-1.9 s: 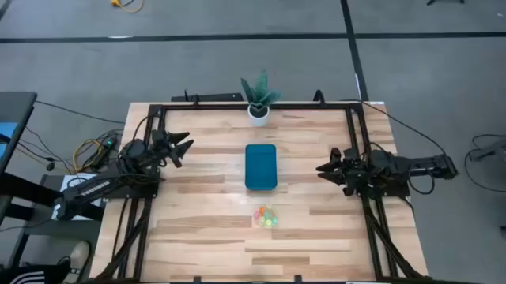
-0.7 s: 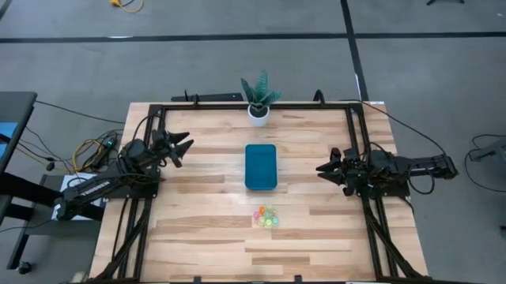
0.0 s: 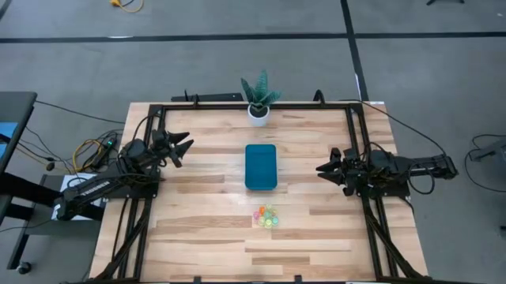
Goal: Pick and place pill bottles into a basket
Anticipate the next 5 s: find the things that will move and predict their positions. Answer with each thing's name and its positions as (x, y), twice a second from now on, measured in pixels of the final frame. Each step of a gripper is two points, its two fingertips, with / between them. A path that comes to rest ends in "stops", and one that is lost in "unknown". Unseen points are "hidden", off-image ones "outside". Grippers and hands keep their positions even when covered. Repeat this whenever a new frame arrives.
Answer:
robot's right gripper: (317, 175)/(316, 170) (317, 175)/(316, 170) (317, 175)/(316, 170) (317, 170)/(316, 164) (318, 168)/(317, 163) (344, 150)/(342, 143) (311, 167)/(310, 163) (306, 188)/(304, 179) (303, 202)/(301, 192) (288, 213)/(286, 203) (283, 226)/(282, 217)

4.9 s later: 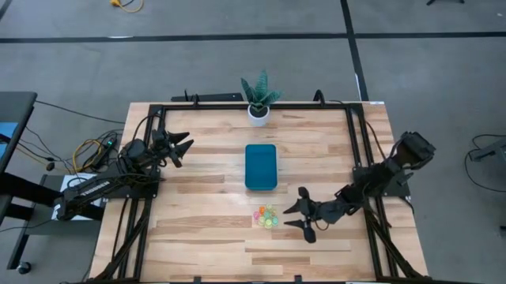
teal pill bottle: (275, 221) (275, 221) (275, 221) (275, 221) (275, 221) (275, 221) (274, 220) (274, 220) (274, 223) (278, 222) (272, 206)
robot's right gripper: (284, 223)/(283, 214) (281, 227)/(280, 219) (277, 226)/(278, 218) (276, 226)/(276, 218) (277, 227)/(277, 219) (276, 225)/(277, 217) (274, 226)/(275, 219) (273, 223)/(274, 218) (274, 227)/(275, 222) (280, 231)/(280, 225) (268, 195)/(269, 189)

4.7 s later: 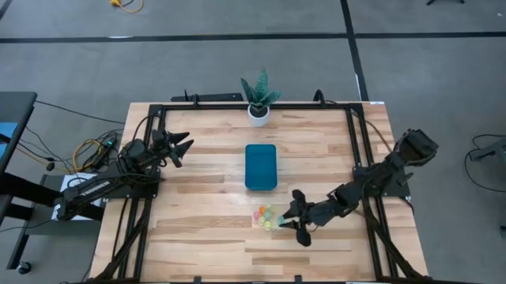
teal pill bottle: (281, 220) (267, 197) (253, 174) (252, 177) (253, 178) (254, 178) (252, 178) (251, 178) (252, 179) stops
robot's right gripper: (279, 224)/(278, 219) (262, 181)/(263, 176) (252, 177)/(253, 172) (250, 179)/(251, 175) (252, 182)/(253, 178) stops

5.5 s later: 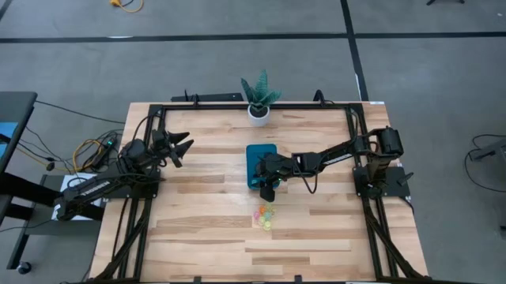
robot's right gripper: (251, 185)/(252, 177) (252, 186)/(253, 177) (251, 185)/(252, 177) (252, 185)/(253, 177) (273, 190)/(273, 182) (279, 206)/(280, 198) (281, 217)/(282, 210) (273, 227)/(276, 220) (274, 226)/(277, 218) (273, 221)/(276, 213) (273, 225)/(276, 217)

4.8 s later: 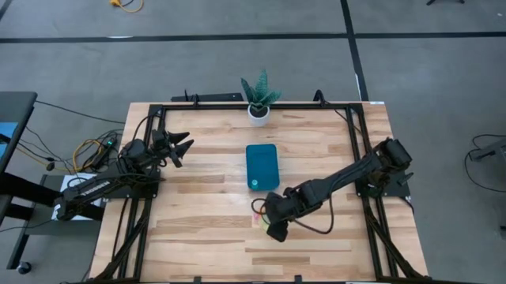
robot's left gripper: (190, 133)/(194, 140) (190, 133)/(194, 140) (191, 134)/(195, 141) (198, 147)/(199, 158) (198, 161)/(196, 172) stops

